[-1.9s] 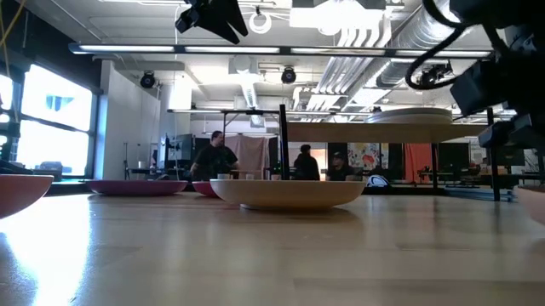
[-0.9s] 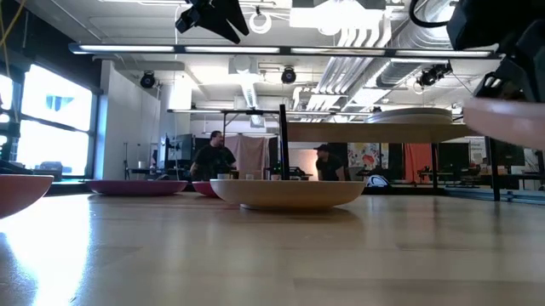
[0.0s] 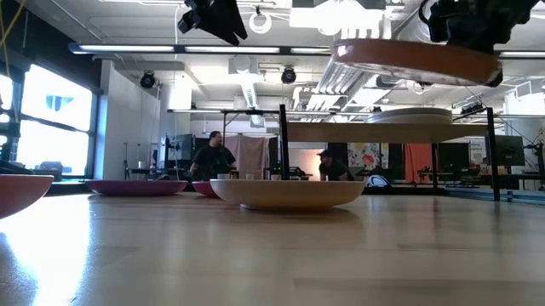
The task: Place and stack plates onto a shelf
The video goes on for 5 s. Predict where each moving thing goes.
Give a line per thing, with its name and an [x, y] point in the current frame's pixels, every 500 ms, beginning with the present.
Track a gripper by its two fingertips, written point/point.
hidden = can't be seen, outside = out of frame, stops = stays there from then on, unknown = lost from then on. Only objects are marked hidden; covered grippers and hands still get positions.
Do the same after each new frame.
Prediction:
salmon plate: [416, 62] [409, 70] [403, 77] [396, 85] [403, 94] [410, 103] [411, 104] [412, 105] [407, 107] [403, 109] [402, 109]
robot's left gripper: [239, 46]/[245, 41] [231, 59]/[236, 58] [223, 67]/[228, 67] [215, 71]/[219, 73] stops
robot's right gripper: [436, 76]/[436, 76] [408, 80]/[408, 80] [430, 58]/[430, 58] [434, 78]/[434, 78] [447, 91]/[447, 91] [446, 91]/[446, 91] [446, 92]/[446, 92] [449, 92]/[449, 92] [442, 98]/[442, 98] [440, 106]/[440, 106] [436, 105]/[439, 106]

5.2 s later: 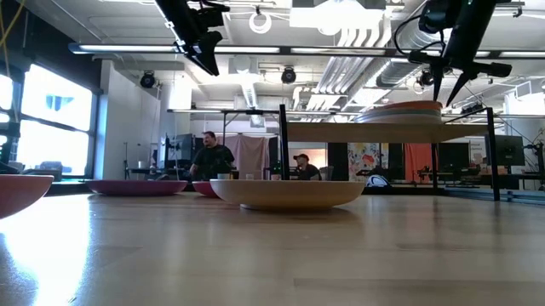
robot's left gripper: [213, 75]/[217, 76] [213, 75]/[217, 76] [213, 75]/[217, 76] [213, 75]/[217, 76] [213, 75]/[217, 76] [213, 75]/[217, 76] [210, 77]/[214, 78] [201, 83]/[205, 84] stops
robot's right gripper: [435, 105]/[443, 107] [427, 102]/[438, 105] [425, 93]/[435, 97] [421, 95]/[431, 99] [417, 100]/[427, 103] [362, 73]/[370, 79] [331, 85]/[338, 91] [329, 90]/[333, 91] [339, 112]/[343, 113] [356, 117]/[360, 117] [368, 117]/[372, 116]

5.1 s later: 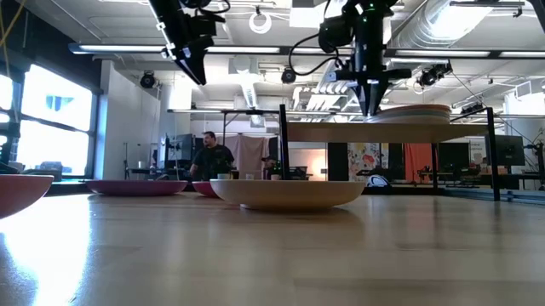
purple plate: [137, 187] [137, 187] [137, 187] [137, 187] [137, 187] [137, 187] [134, 186] [130, 179] [128, 167] [158, 132] [195, 91]
robot's left gripper: [200, 84]/[204, 85] [180, 95]/[185, 94] [155, 126]/[161, 125] [150, 155]/[157, 155] [142, 173]/[148, 174] [134, 186]/[140, 188] [132, 189]/[136, 191] [132, 188]/[132, 188] [139, 164]/[139, 164] [163, 123]/[163, 123] [191, 77]/[191, 77]
robot's right gripper: [367, 117]/[371, 117] [327, 92]/[330, 94] [317, 70]/[320, 73] [318, 71]/[321, 73] [318, 71]/[321, 73] [318, 71]/[321, 73] [316, 69]/[319, 72] [314, 66]/[317, 69] [307, 62]/[312, 68] [288, 49]/[295, 58] [277, 15]/[282, 24]

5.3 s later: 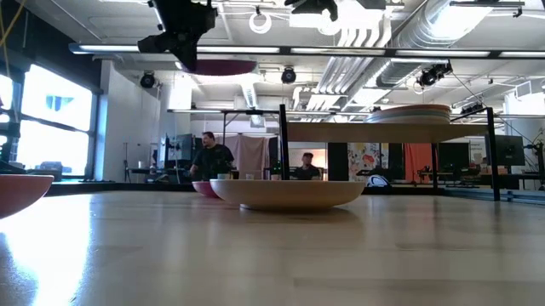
purple plate: [217, 66] [235, 53] [245, 44] [250, 40] [255, 37] [258, 39] [264, 46] [283, 64] [307, 86] [321, 95] [327, 102]
robot's left gripper: [194, 71]/[194, 71] [211, 62]/[211, 62] [217, 57]/[217, 57] [225, 51]/[225, 51] [227, 51]/[227, 51] [230, 50]/[228, 53] [231, 49]/[230, 55] [225, 50]/[228, 54] stops
robot's right gripper: [284, 3]/[290, 11] [286, 27]/[293, 34] [281, 30]/[288, 38] [280, 35]/[287, 42] [284, 39]/[284, 39] [287, 44]/[287, 44] [293, 49]/[293, 49] [311, 63]/[311, 63] [338, 82]/[338, 82] [354, 88]/[354, 88] [348, 96]/[348, 96]

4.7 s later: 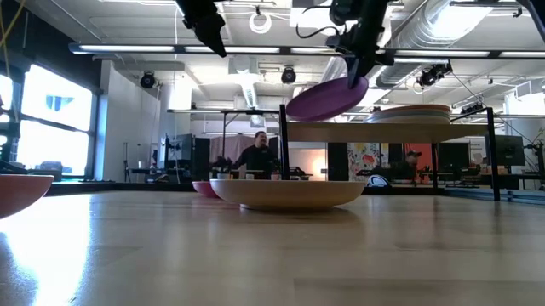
purple plate: [327, 99] [327, 103] [328, 107] [327, 110] [322, 112] [322, 113] stops
robot's right gripper: [351, 89]/[351, 89] [346, 101]/[346, 101] [351, 106]/[351, 106] [352, 106]/[352, 106] [348, 109]/[348, 109] [348, 116]/[348, 116] [350, 117]/[351, 117] [348, 117]/[352, 118] [353, 118]/[358, 119] [358, 119]/[363, 119] [340, 100]/[345, 101]

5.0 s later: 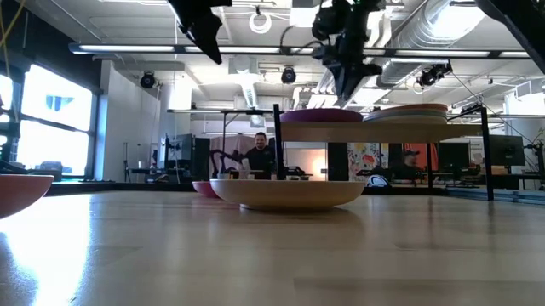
bright pink plate: [238, 190] [238, 190] [238, 190] [238, 190] [238, 190] [238, 190] [220, 186] [211, 164] [214, 127] [228, 96] [242, 66]
robot's left gripper: [217, 60]/[220, 63] [221, 89]/[222, 90] [214, 137]/[210, 139] [205, 163]/[198, 167] [204, 183]/[197, 187] [203, 192]/[197, 198] [196, 193]/[195, 194] [193, 168]/[193, 169] [188, 129]/[187, 129] [199, 106]/[199, 107] [217, 86]/[216, 86]
robot's right gripper: [340, 100]/[345, 101] [319, 73]/[323, 76] [324, 54]/[329, 57] [324, 51]/[330, 53] [325, 52]/[330, 55] [324, 52]/[330, 55] [320, 52]/[325, 54] [301, 49]/[306, 52] [275, 29]/[279, 33] [271, 33]/[278, 39] [270, 41]/[277, 47]

